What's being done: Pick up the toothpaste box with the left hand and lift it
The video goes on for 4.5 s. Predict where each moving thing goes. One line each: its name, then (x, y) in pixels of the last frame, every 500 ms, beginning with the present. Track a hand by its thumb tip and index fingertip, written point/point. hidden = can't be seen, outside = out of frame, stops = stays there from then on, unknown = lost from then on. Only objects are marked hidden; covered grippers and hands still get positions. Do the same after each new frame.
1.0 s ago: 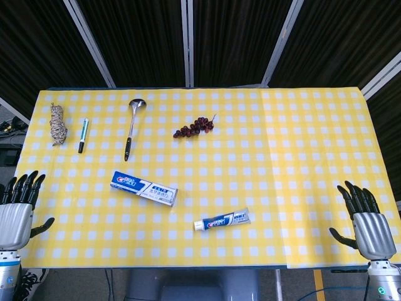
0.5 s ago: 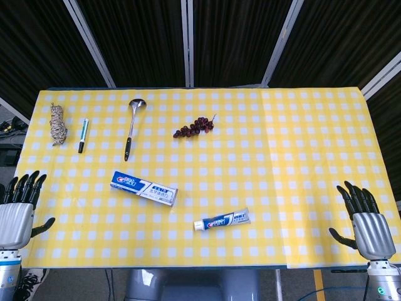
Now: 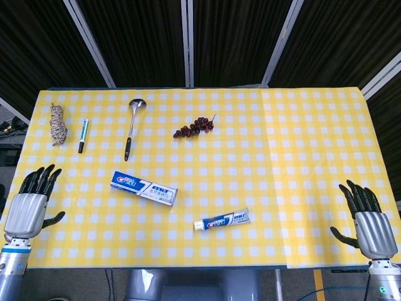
blue and white toothpaste box: (144, 189) (144, 189) (144, 189) (144, 189) (145, 187) (142, 176) (135, 154) (127, 130) (115, 125) (137, 155)
blue and white toothpaste tube: hidden hidden hidden hidden hidden hidden hidden (167, 151) (201, 152) (201, 152)
left robot hand: (64, 213)/(61, 169) (96, 199)/(107, 165) (114, 198)/(128, 167) (127, 198)/(139, 169) (128, 192)/(136, 169) (125, 184)/(130, 161) (114, 161)/(123, 136) (109, 137)/(121, 116) (100, 131)/(113, 112) (117, 161)/(126, 137)
right robot hand: (331, 228)/(340, 185) (334, 226)/(345, 183) (336, 225)/(348, 182) (338, 224)/(351, 181) (338, 224)/(351, 181) (337, 224)/(350, 182) (339, 224)/(352, 181) stops

